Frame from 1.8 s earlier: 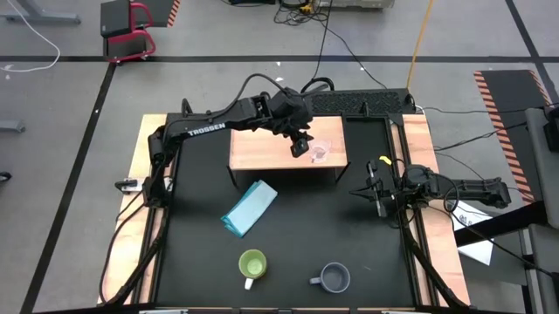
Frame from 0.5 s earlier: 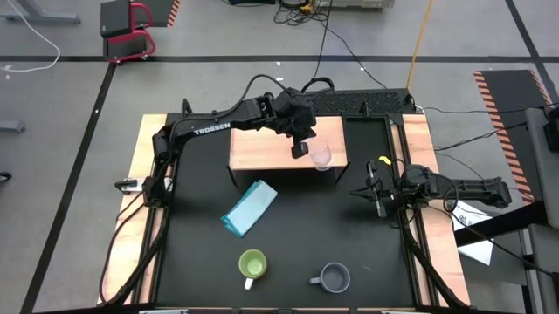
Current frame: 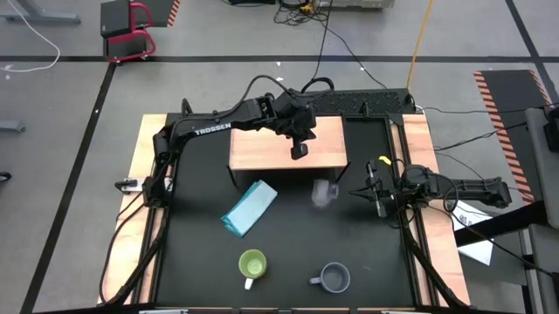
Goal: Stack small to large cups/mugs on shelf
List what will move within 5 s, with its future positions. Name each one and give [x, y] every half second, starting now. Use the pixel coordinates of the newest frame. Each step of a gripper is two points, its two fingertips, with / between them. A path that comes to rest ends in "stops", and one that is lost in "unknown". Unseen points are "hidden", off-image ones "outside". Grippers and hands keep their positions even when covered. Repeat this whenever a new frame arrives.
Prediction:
clear plastic cup: [324, 193] [319, 204] [326, 217] stops
left gripper: [315, 138]/[313, 129] [314, 140]/[312, 131] [314, 141]/[312, 133] [315, 146]/[313, 137] [314, 156]/[314, 147] [314, 175]/[315, 165] [316, 195]/[319, 184] [318, 214]/[323, 203] [319, 221]/[325, 210] stops

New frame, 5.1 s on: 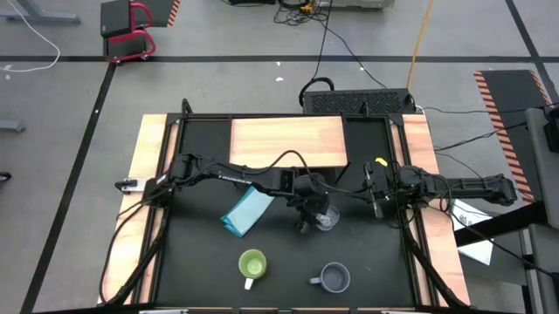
clear plastic cup: [326, 217] [325, 217] [324, 216] [322, 215] [322, 213] [326, 207] [324, 198] [318, 192] [312, 183] [297, 171] [282, 159]
left gripper: [320, 225]/[326, 215] [319, 225]/[325, 215] [319, 226]/[325, 216] [320, 223]/[324, 218] [321, 221]/[323, 217] [324, 215]/[325, 212] [322, 207]/[324, 203] [316, 202]/[318, 199] [311, 194]/[313, 190] [297, 182]/[299, 179] [283, 170]/[284, 167]

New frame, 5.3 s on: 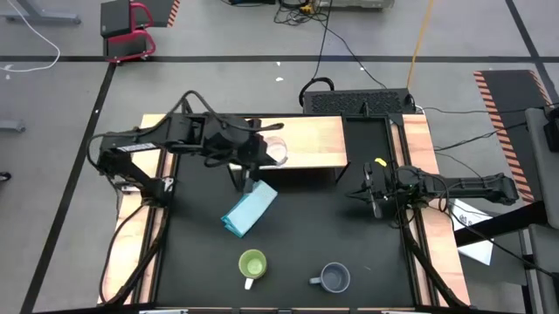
clear plastic cup: [273, 152] [262, 150] [252, 147] [246, 157] [240, 156] [240, 155] [242, 148] [247, 137] [251, 127] [256, 120] [252, 126]
left gripper: [275, 163]/[276, 160] [263, 160]/[264, 158] [252, 158]/[252, 155] [243, 167]/[244, 164] [237, 166]/[238, 163] [237, 165]/[238, 162] [239, 156]/[239, 153] [244, 142]/[244, 139] [249, 128]/[248, 125] [262, 124]/[261, 121] [259, 129]/[259, 126]

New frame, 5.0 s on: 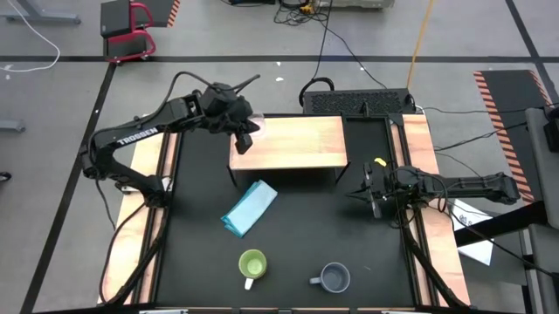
clear plastic cup: [252, 126] [251, 132] [249, 136] [249, 139] [249, 142] [251, 145] [252, 148] stops
left gripper: [259, 129]/[259, 126] [258, 133]/[257, 131] [257, 138]/[256, 135] [256, 142]/[256, 139] [257, 144]/[256, 142] [260, 147]/[259, 145] stops

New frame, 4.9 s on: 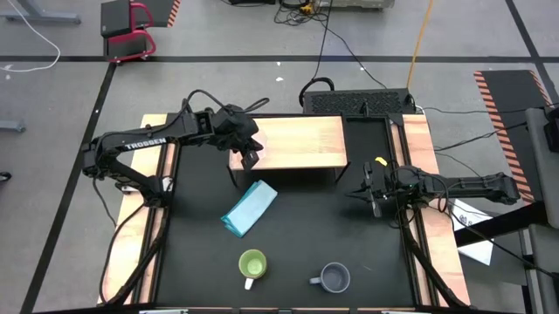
left gripper: [263, 148]/[262, 146] [263, 149]/[262, 146] [262, 149]/[261, 147] [260, 153]/[259, 150] [261, 152]/[260, 147] [261, 150]/[259, 141] [258, 150]/[257, 136] [256, 149]/[254, 131] [252, 150]/[254, 129] [253, 153]/[257, 132] [255, 156]/[261, 135]

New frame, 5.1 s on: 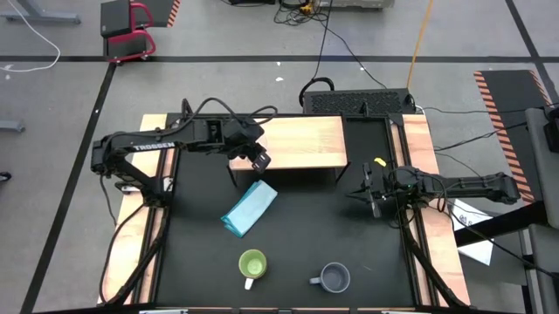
left gripper: [255, 156]/[261, 135] [256, 152]/[262, 131] [250, 149]/[257, 130] [236, 151]/[243, 133] [220, 154]/[227, 140] [216, 156]/[220, 150] [217, 164]/[219, 161] [218, 174]/[219, 171] [220, 178]/[221, 175] [222, 182]/[222, 179] [223, 182]/[223, 180]

